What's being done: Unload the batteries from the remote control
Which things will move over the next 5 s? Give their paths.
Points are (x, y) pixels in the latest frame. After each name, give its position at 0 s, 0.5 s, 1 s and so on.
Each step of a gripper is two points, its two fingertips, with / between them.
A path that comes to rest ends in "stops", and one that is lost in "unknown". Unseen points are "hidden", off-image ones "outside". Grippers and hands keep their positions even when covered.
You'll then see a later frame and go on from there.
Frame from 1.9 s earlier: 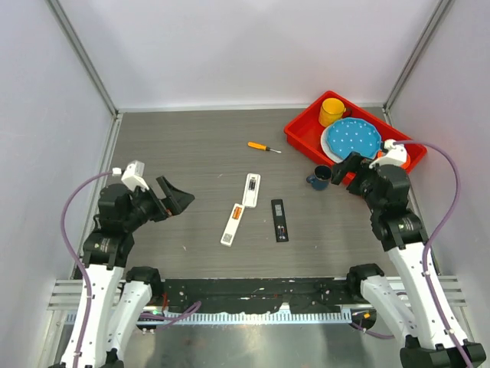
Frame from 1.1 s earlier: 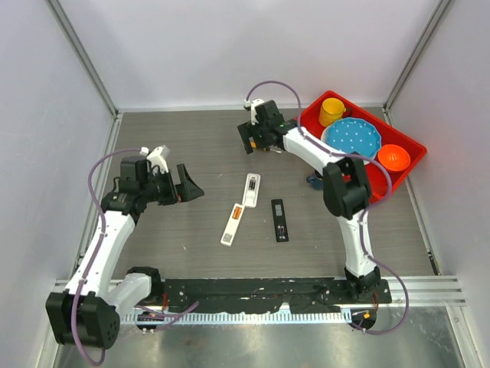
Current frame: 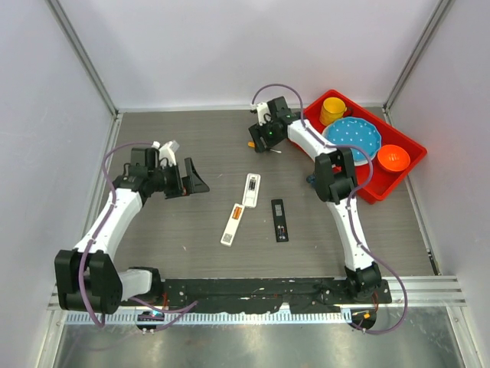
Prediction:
orange-handled screwdriver: (263, 147) (257, 149) (253, 155) (255, 137) (258, 134) (256, 136) (235, 140) (233, 153) (235, 159) stops
robot's left gripper: (190, 192)/(208, 188) (189, 189)/(208, 184) (188, 178)/(207, 172) (236, 161)/(250, 155) (256, 149)/(260, 147) (259, 148)/(259, 148) (236, 154)/(236, 154) (234, 174)/(234, 174) stops
robot's right gripper: (256, 152)/(269, 144) (256, 150)/(257, 150) (252, 157)/(255, 156) (253, 138)/(256, 139) (256, 130)/(258, 132) (254, 130)/(259, 133) (257, 128)/(267, 134) (245, 142)/(247, 143) (236, 152)/(237, 153) (233, 144)/(234, 146) (234, 145)/(236, 147)

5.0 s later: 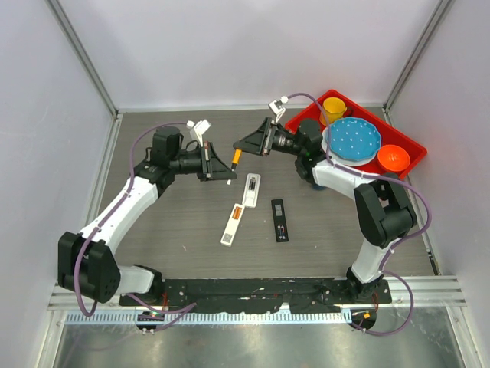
orange-handled screwdriver: (236, 159) (236, 159) (236, 159) (240, 160) (249, 163) (255, 168) (260, 176) (261, 178) (270, 174) (277, 175) (280, 177)
slim white remote: (233, 225) (233, 225) (233, 225) (233, 225) (233, 225) (233, 225) (233, 225) (233, 221) (238, 214) (241, 211) (244, 211)
robot's left gripper: (236, 176)/(236, 176) (236, 176)/(236, 176) (236, 176)/(237, 176) (235, 176)/(238, 175) (218, 182)/(235, 179) (213, 215)/(237, 217) (221, 232)/(238, 236) (226, 229)/(235, 231) (230, 221)/(238, 224) (233, 218)/(240, 223) (238, 215)/(244, 220)
robot's right gripper: (234, 146)/(236, 147) (238, 143)/(239, 145) (238, 146)/(239, 147) (238, 147)/(238, 148) (247, 152)/(249, 153) (259, 162)/(262, 162) (260, 165)/(264, 165) (262, 165)/(265, 166) (272, 160)/(275, 161) (284, 160)/(287, 161) (282, 163)/(286, 164)

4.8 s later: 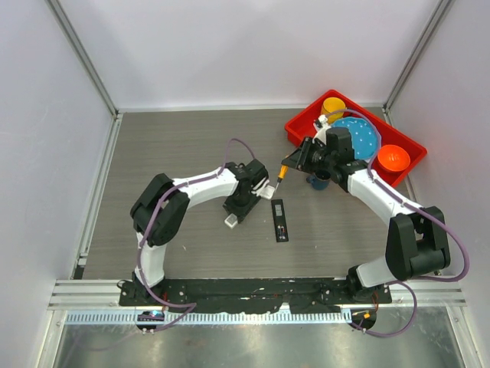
orange-handled screwdriver: (281, 176) (279, 178) (274, 184) (270, 187) (267, 184) (266, 182) (267, 183) (268, 181) (270, 179) (274, 185) (275, 188)
slim white remote: (243, 209) (246, 213) (242, 219) (240, 222) (243, 217) (251, 215) (256, 217) stops
orange battery: hidden hidden hidden (249, 212) (250, 207) (257, 205) (263, 207) stops
orange battery: hidden hidden hidden (251, 214) (252, 209) (259, 207) (265, 209) stops
robot's left gripper: (234, 216)/(241, 221) (243, 215)/(249, 220) (231, 225)/(237, 230) (222, 223)/(240, 235) (228, 226)/(233, 229) (238, 221)/(244, 225) (237, 223)/(248, 231) (230, 220)/(247, 233) (240, 216)/(255, 229) (241, 217)/(254, 228) (243, 220)/(250, 227)
robot's right gripper: (283, 163)/(287, 164) (281, 166)/(285, 167) (274, 173)/(278, 174) (270, 175)/(273, 176) (267, 173)/(270, 174) (266, 171)/(269, 171) (265, 171)/(269, 171) (270, 170)/(274, 170) (270, 166)/(274, 166) (275, 173)/(279, 173) (278, 175)/(281, 175)

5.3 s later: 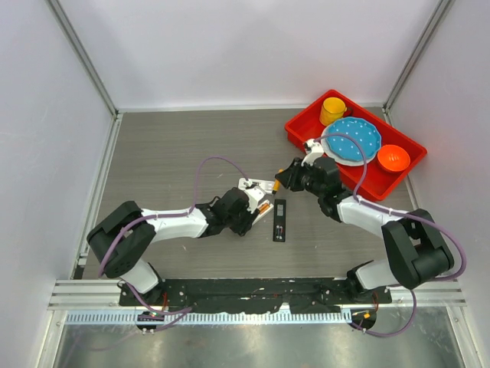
orange-handled screwdriver: (275, 188) (275, 189) (273, 189) (271, 189) (266, 192) (268, 195) (271, 188) stops
robot's right gripper: (277, 176)/(280, 176) (276, 177)/(280, 177) (274, 177)/(277, 177) (274, 176)/(277, 176) (267, 183)/(270, 183) (269, 181)/(272, 181) (274, 176)/(278, 176) (276, 177)/(279, 177) (273, 181)/(276, 181) (270, 180)/(273, 180) (273, 181)/(277, 181)

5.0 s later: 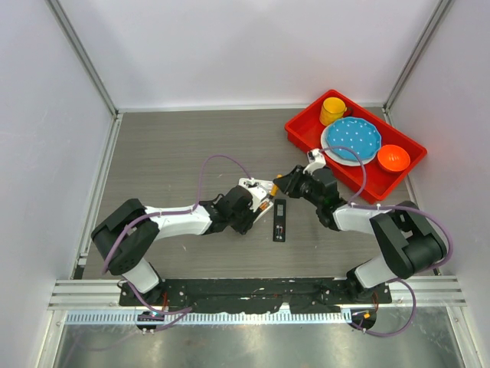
orange battery: (262, 205) (262, 205) (220, 233) (212, 240) stops
orange battery: (264, 207) (264, 206) (265, 205) (264, 205) (263, 205) (264, 206) (265, 207) (265, 207) (265, 207) (264, 210) (263, 222)
robot's right gripper: (274, 181)/(277, 182) (276, 181)/(280, 182) (269, 178)/(271, 178) (276, 175)/(279, 176) (277, 176)/(281, 176) (277, 169)/(281, 170) (277, 173)/(280, 173) (273, 173)/(277, 173) (270, 174)/(274, 173) (274, 171)/(276, 172) (267, 179)/(268, 180)

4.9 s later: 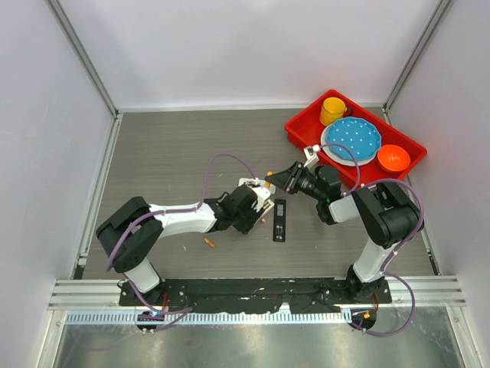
orange-handled screwdriver: (266, 188) (267, 190) (279, 176) (282, 182) (284, 187) (285, 188) (286, 188) (288, 187) (293, 188) (301, 190) (305, 195)
slim white remote: (256, 215) (256, 215) (255, 205) (223, 175) (202, 181) (199, 186) stops
orange battery: (262, 218) (265, 233) stops
robot's left gripper: (245, 220)/(252, 226) (245, 219)/(252, 226) (242, 208)/(250, 214) (214, 184)/(224, 186) (193, 191)/(203, 191) (186, 193)/(210, 193) (200, 190)/(224, 192) (243, 194)/(265, 199) (264, 207)/(285, 212) (273, 205)/(293, 211) (277, 205)/(287, 209)
robot's right gripper: (267, 178)/(268, 179) (268, 181)/(270, 182) (281, 163)/(283, 164) (284, 169)/(286, 169) (286, 174)/(289, 175) (287, 175)/(290, 176) (287, 175)/(290, 176) (290, 173)/(293, 174) (294, 175)/(297, 176) (305, 176)/(309, 177) (307, 182)/(311, 182)

